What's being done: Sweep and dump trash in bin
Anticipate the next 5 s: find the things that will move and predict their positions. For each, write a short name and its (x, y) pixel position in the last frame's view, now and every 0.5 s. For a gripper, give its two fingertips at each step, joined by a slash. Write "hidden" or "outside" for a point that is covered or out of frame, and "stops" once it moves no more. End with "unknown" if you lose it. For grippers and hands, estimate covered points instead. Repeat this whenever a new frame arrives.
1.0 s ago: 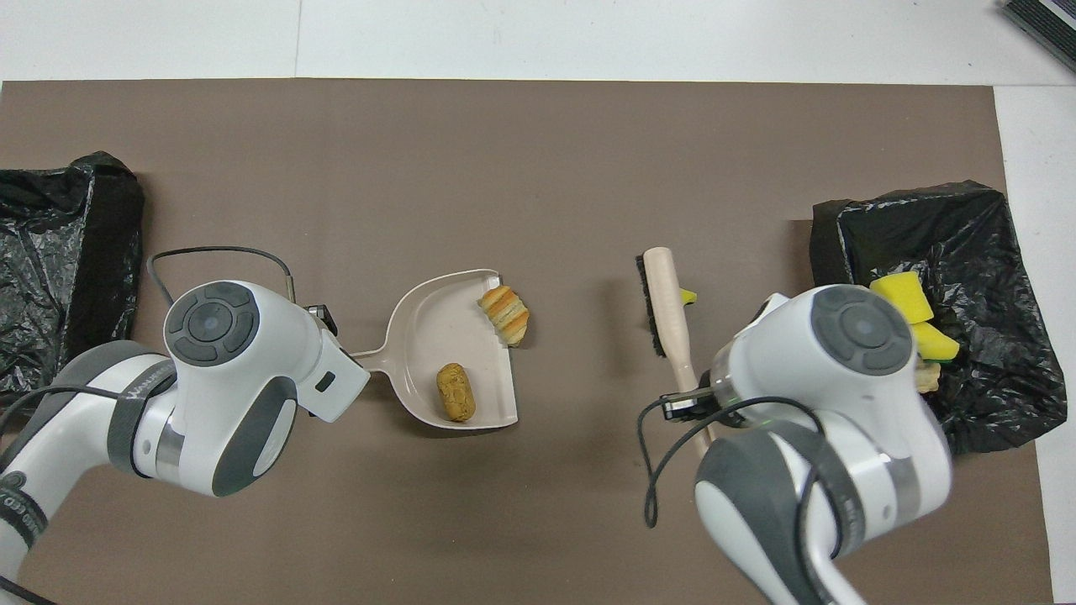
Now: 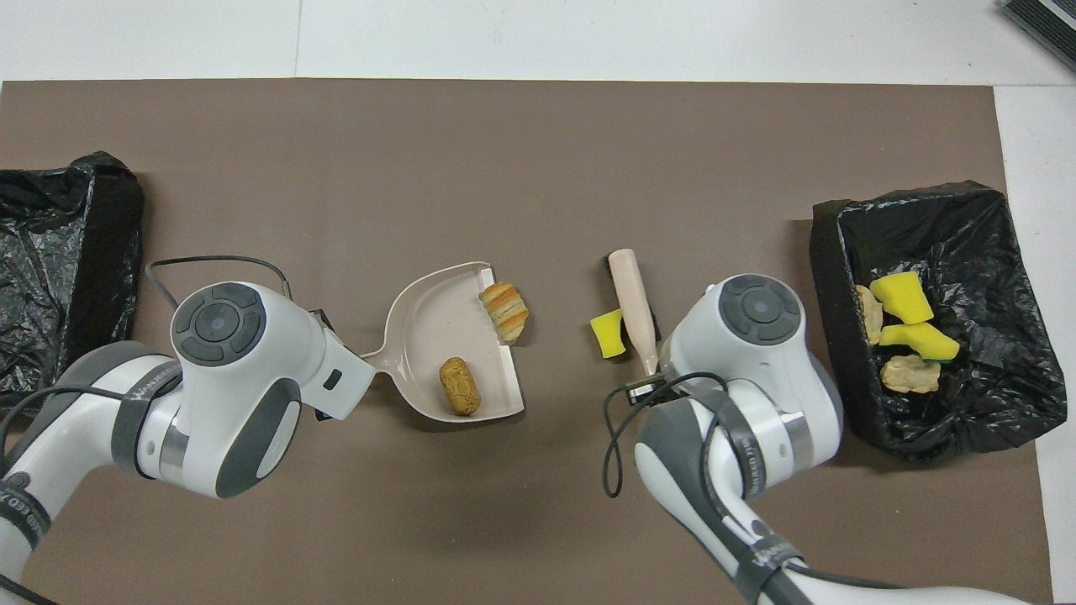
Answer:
beige dustpan: (441, 344) (449, 350) (453, 351) (445, 347) (421, 338) (382, 310) (301, 279) (153, 256) (37, 260) (4, 254) hidden
beige hand brush: (644, 336) (517, 349) (477, 367) (493, 387) (510, 422) (495, 502) (495, 526) stops
striped croissant piece: (504, 313) (465, 314) (442, 331) (439, 326) (418, 315) (377, 288) (295, 257) (148, 237) hidden hidden (16, 232)
yellow sponge piece: (609, 333) (492, 357) (459, 371) (460, 360) (459, 337) (414, 311) (330, 283) (184, 264) (35, 283) hidden (29, 283)
brown nugget: (459, 385) (462, 394) (453, 401) (445, 399) (428, 387) (385, 363) (303, 337) (158, 318) hidden hidden (40, 319)
robot's left gripper: (341, 379)/(337, 359) (351, 385)/(348, 364) (360, 387)/(358, 366) (358, 381)/(356, 360) (327, 365)/(325, 344) (276, 336)/(275, 315) (189, 310)/(188, 286) (21, 291)/(20, 267) outside outside outside
robot's right gripper: (666, 395)/(650, 399) (533, 414)/(516, 417) (488, 439)/(471, 442) (506, 443)/(487, 444) (528, 490)/(507, 491) (505, 600)/(485, 600) outside outside (514, 594)/(469, 593) (539, 514)/(467, 508) (657, 400)/(576, 386)

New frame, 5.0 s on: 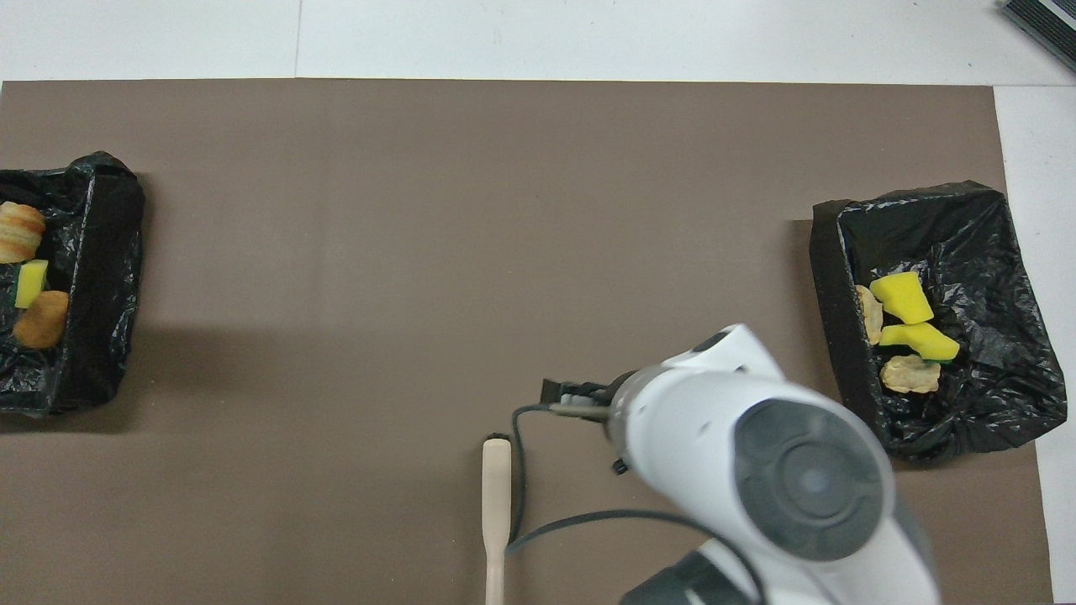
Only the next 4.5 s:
beige dustpan: hidden hidden (17, 235) (115, 206) (273, 201) (423, 212) (470, 228) (479, 237) stops
yellow sponge piece: (30, 282) (7, 289) hidden (7, 289) hidden (7, 289) (7, 289) (7, 289) hidden hidden
robot's left gripper: outside outside outside outside (198, 292)/(175, 281) (401, 305)/(380, 300) (473, 316)/(449, 314) (429, 282)/(364, 286) (289, 264)/(215, 270) (185, 315)/(99, 314)
robot's right gripper: (647, 406)/(567, 392) (904, 304)/(811, 288) (992, 272)/(890, 255) (1011, 257)/(909, 247) (1026, 255)/(924, 245) (1028, 255)/(925, 244) (1032, 253)/(930, 241) (1032, 251)/(930, 240) (1018, 252)/(918, 240) (1018, 248)/(918, 236)

